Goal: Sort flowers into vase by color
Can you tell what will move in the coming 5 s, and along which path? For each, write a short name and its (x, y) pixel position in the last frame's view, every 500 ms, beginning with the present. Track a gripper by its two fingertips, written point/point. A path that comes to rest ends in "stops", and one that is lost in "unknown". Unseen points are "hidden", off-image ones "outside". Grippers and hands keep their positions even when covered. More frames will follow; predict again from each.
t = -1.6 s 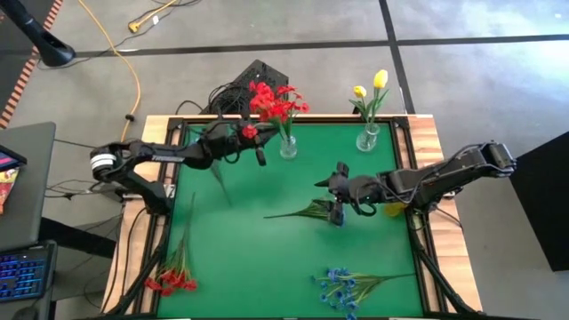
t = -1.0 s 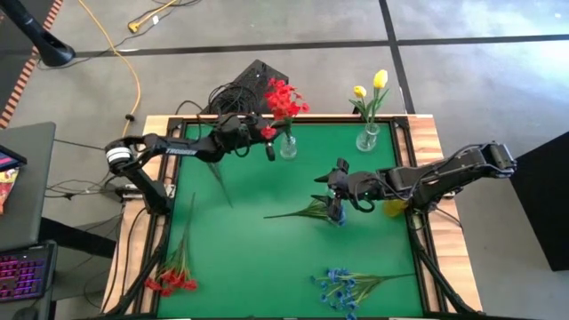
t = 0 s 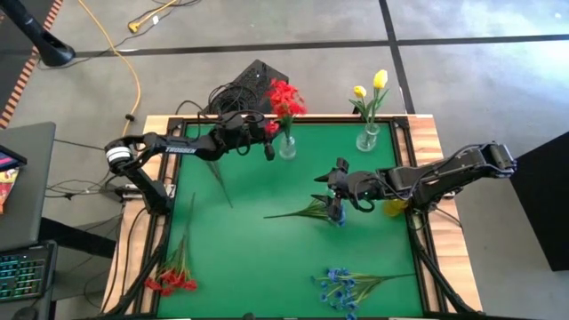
red flower bunch: (284, 109) (285, 111) (287, 114) (290, 119) stops
robot's left gripper: (287, 128)/(287, 128) (285, 130)/(285, 130) (288, 139)/(288, 139) (289, 141)/(289, 141) (289, 140)/(291, 146) (287, 140)/(289, 147) (287, 138)/(289, 145) (279, 138)/(281, 145) (267, 151)/(268, 158) (257, 169)/(258, 176) (241, 200)/(241, 207)
robot's right gripper: (312, 196)/(315, 181) (312, 196)/(315, 181) (312, 196)/(315, 181) (312, 198)/(315, 183) (312, 198)/(315, 183) (312, 198)/(315, 183) (313, 199)/(316, 184) (313, 199)/(316, 184) (313, 199)/(316, 184) (314, 203)/(316, 187) (315, 210)/(316, 194)

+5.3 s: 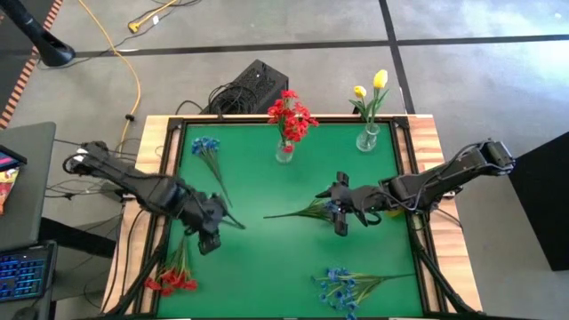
red flower bunch: (176, 260) (176, 259) (178, 259) (178, 259) (178, 258) (179, 256) (189, 253) (234, 250) (258, 245) (256, 245) (252, 253)
robot's left gripper: (218, 229)/(220, 236) (187, 235)/(193, 239) (190, 236)/(195, 241) (185, 228)/(191, 232) (184, 227)/(190, 230) (184, 230)/(189, 234) (207, 235)/(207, 235) (259, 238)/(259, 238) (275, 226)/(275, 226) stops
robot's right gripper: (315, 213)/(316, 197) (315, 213)/(316, 197) (315, 213)/(316, 197) (315, 212)/(316, 196) (316, 212)/(317, 196) (316, 213)/(317, 197) (316, 213)/(316, 197) (320, 227)/(315, 211) (297, 230)/(292, 224) (280, 213)/(276, 208) (278, 213)/(278, 212)

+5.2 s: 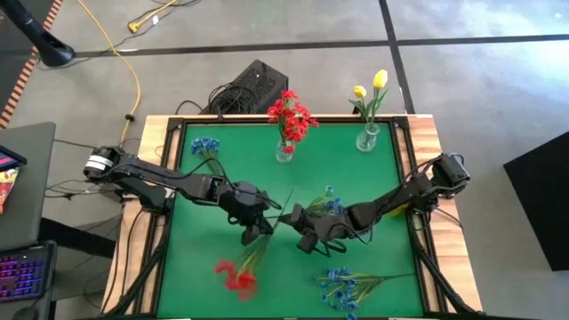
red flower bunch: (251, 258) (266, 279) (269, 244) (272, 209) (273, 186) (272, 181) (271, 176) (273, 163) (272, 161) (258, 138) (242, 110)
robot's left gripper: (273, 229)/(273, 231) (284, 207)/(283, 217) (289, 196)/(288, 206) (292, 193)/(290, 204) (292, 182)/(292, 193) (296, 176)/(296, 186) (299, 174)/(299, 182) (299, 178)/(299, 179) (299, 178)/(299, 178) (284, 155)/(284, 155) (269, 128)/(269, 128)
robot's right gripper: (280, 221)/(280, 221) (293, 236)/(293, 236) (307, 224)/(307, 224) (301, 202)/(301, 202) (298, 187)/(298, 187) (297, 181)/(297, 181) (296, 179)/(296, 179) (296, 181)/(296, 180) (297, 185)/(296, 175) (305, 193)/(304, 176) (307, 200)/(306, 184)

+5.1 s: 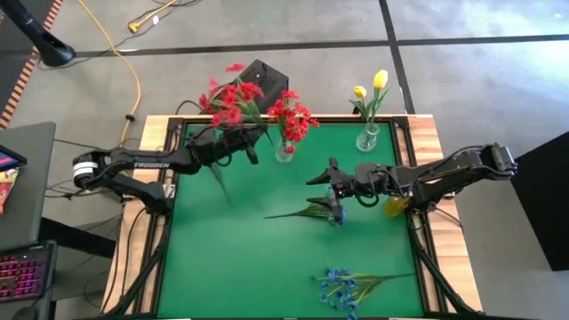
red flower bunch: (238, 104) (241, 104) (242, 103) (246, 106) (246, 106) (244, 105) (252, 102) (258, 106) (262, 109) (261, 114) (261, 117)
robot's left gripper: (267, 126)/(267, 126) (272, 122)/(272, 122) (272, 122)/(272, 122) (276, 126)/(276, 126) (276, 125)/(276, 125) (274, 122)/(274, 122) (279, 121)/(279, 121) (283, 124)/(283, 124) (284, 132)/(284, 132) (283, 137)/(283, 137) (283, 137)/(283, 137)

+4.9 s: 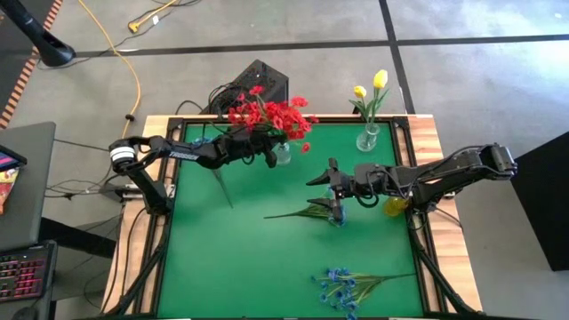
red flower bunch: (290, 124) (294, 126) (293, 126) (291, 129) (286, 134) stops
red flower bunch: (260, 118) (269, 115) (267, 117) (267, 118) (264, 120) (262, 121) (261, 122) (260, 123) (258, 125) (255, 130) (253, 132)
robot's left gripper: (282, 138)/(282, 138) (284, 137)/(285, 138) (281, 140)/(283, 144) (279, 145)/(281, 149) (273, 146)/(274, 151) (274, 144)/(275, 149) (267, 140)/(270, 150) (259, 156)/(260, 167) (250, 152)/(251, 164) (238, 141)/(240, 153) (239, 166)/(239, 179)

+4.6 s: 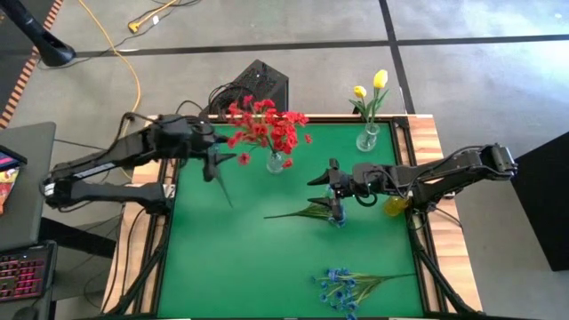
blue flower bunch: (316, 210) (316, 210) (316, 210) (316, 210) (316, 210) (316, 210) (316, 210) (319, 203) (324, 192) (330, 181) (334, 184)
robot's left gripper: (235, 142)/(237, 155) (239, 172)/(238, 185) (243, 204)/(241, 217) (267, 233)/(265, 245) (285, 217)/(286, 229) (289, 211)/(290, 219) (290, 215)/(290, 220) (293, 213)/(293, 213) (294, 204)/(294, 204) (304, 198)/(304, 198) (314, 200)/(314, 200)
robot's right gripper: (308, 200)/(308, 185) (308, 201)/(308, 187) (313, 216)/(312, 201) (323, 235)/(321, 220) (336, 242)/(334, 228) (333, 234)/(332, 219) (333, 233)/(332, 219) (333, 233)/(332, 219) (329, 243)/(325, 227) (342, 270)/(334, 253) (335, 239)/(335, 222)

